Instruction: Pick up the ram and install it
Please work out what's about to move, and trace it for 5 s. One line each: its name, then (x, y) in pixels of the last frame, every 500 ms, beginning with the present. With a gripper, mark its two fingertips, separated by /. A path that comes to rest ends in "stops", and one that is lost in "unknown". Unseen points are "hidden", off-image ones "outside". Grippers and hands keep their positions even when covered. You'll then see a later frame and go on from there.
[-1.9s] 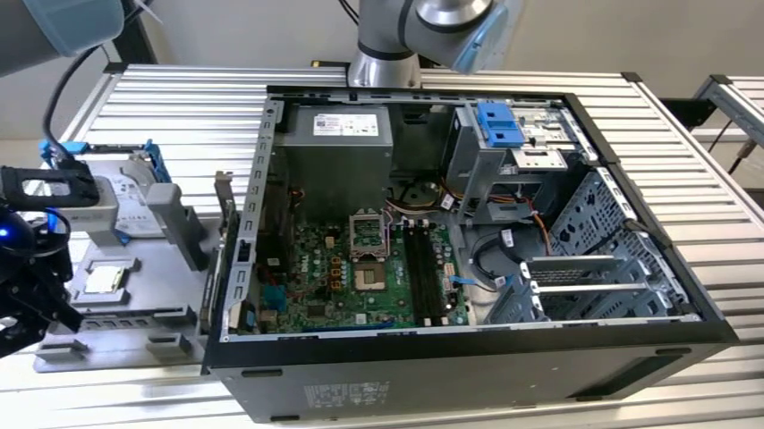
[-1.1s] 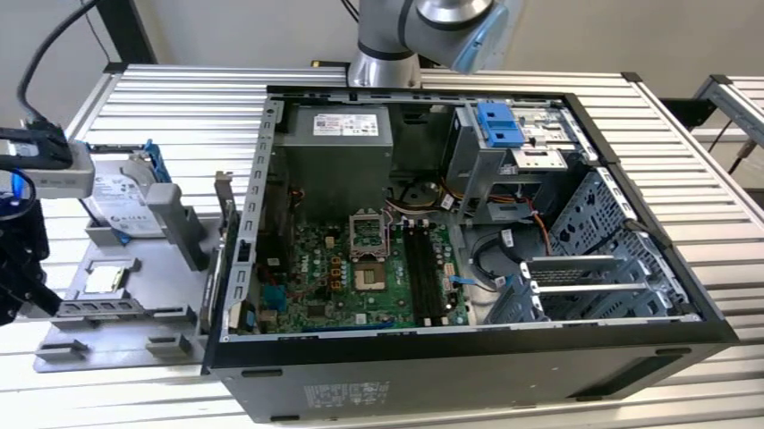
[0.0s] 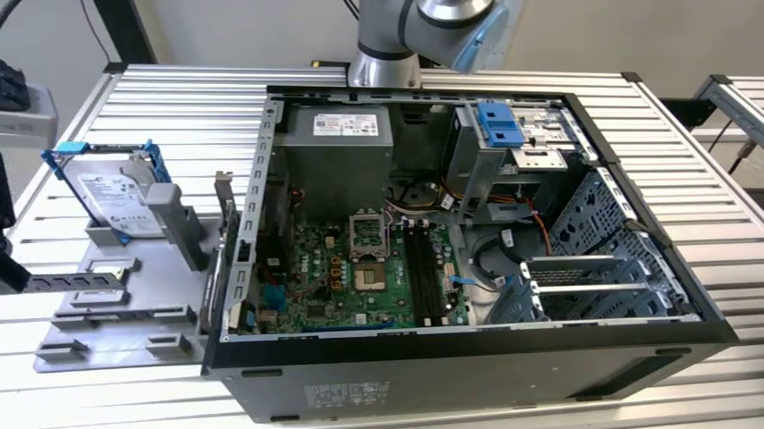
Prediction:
RAM stick: (48, 284) (34, 267) (21, 251) (8, 235) (0, 225) (0, 225) (6, 224) (30, 224) (60, 224) (90, 222) (121, 221)
black robot gripper: (18, 290)/(23, 282) outside outside outside outside outside outside outside (32, 232)/(38, 225) (66, 231)/(72, 223) (99, 230)/(104, 223)

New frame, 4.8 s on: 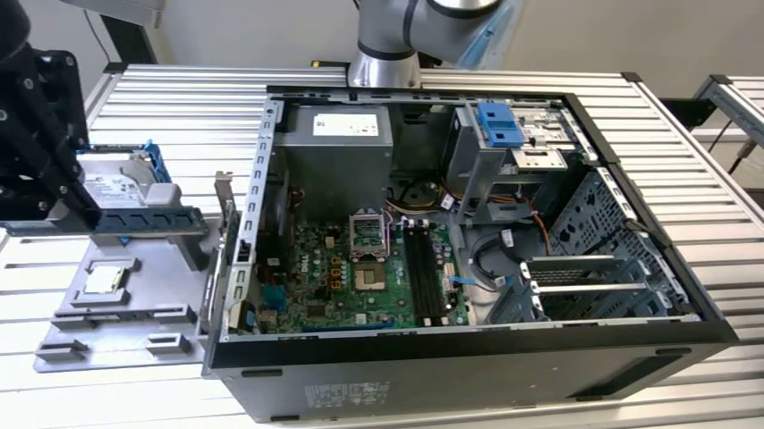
RAM stick: (110, 222) (137, 221) (166, 220) (198, 218) (229, 218) (259, 217) (288, 215) (319, 214) (347, 214) (375, 213) (402, 212)
black robot gripper: (87, 230)/(93, 223) (115, 229)/(121, 222) (146, 228)/(151, 221) (181, 228)/(185, 221) (212, 227)/(216, 220) (242, 226)/(246, 219) (273, 226)/(277, 219) (307, 225)/(309, 218) (337, 224)/(339, 217) (367, 222)/(368, 215) (394, 222)/(394, 214)

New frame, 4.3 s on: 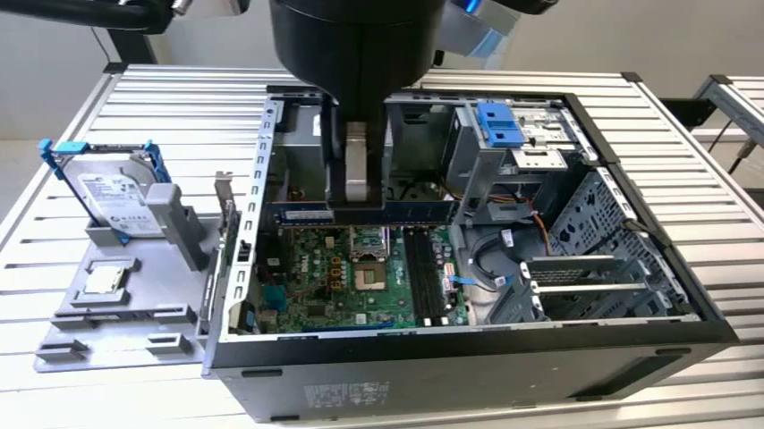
RAM stick: (364, 213) (391, 212) (418, 212) (444, 211) (471, 210) (496, 209) (508, 206) (513, 202) (512, 196) (509, 188) (505, 179)
black robot gripper: (356, 223)/(357, 216) (383, 222)/(384, 215) (410, 221)/(410, 214) (438, 220)/(437, 213) (465, 219)/(464, 212) (488, 218)/(487, 211) (501, 215)/(499, 208) (506, 211)/(504, 204) (507, 205)/(505, 198) (504, 196)/(502, 189) (500, 187)/(498, 180)

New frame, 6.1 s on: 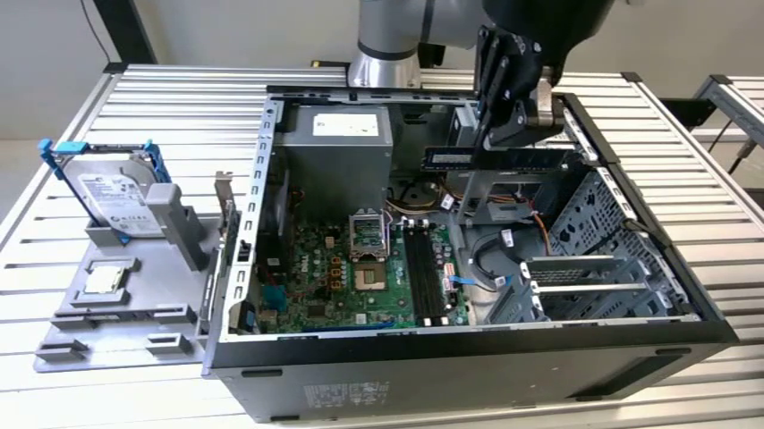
RAM stick: (497, 160) (491, 147) (486, 135) stops
black robot gripper: (491, 167)/(489, 160) (485, 154)/(484, 147) (480, 143)/(479, 135) (479, 139)/(477, 132) stops

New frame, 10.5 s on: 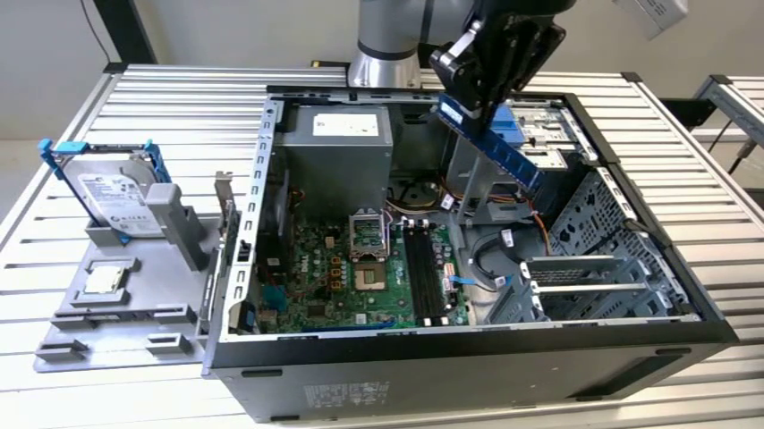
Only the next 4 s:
RAM stick: (488, 143) (488, 144) (488, 145) (487, 146) (487, 146) (489, 148) (492, 150) (494, 153) (497, 162)
black robot gripper: (472, 135)/(479, 131) (472, 135)/(479, 131) (472, 134)/(479, 131) (473, 133)/(480, 131) (473, 133)/(481, 131) (475, 135)/(483, 133) (477, 137)/(486, 135) (480, 139)/(488, 137) (482, 149)/(491, 147)

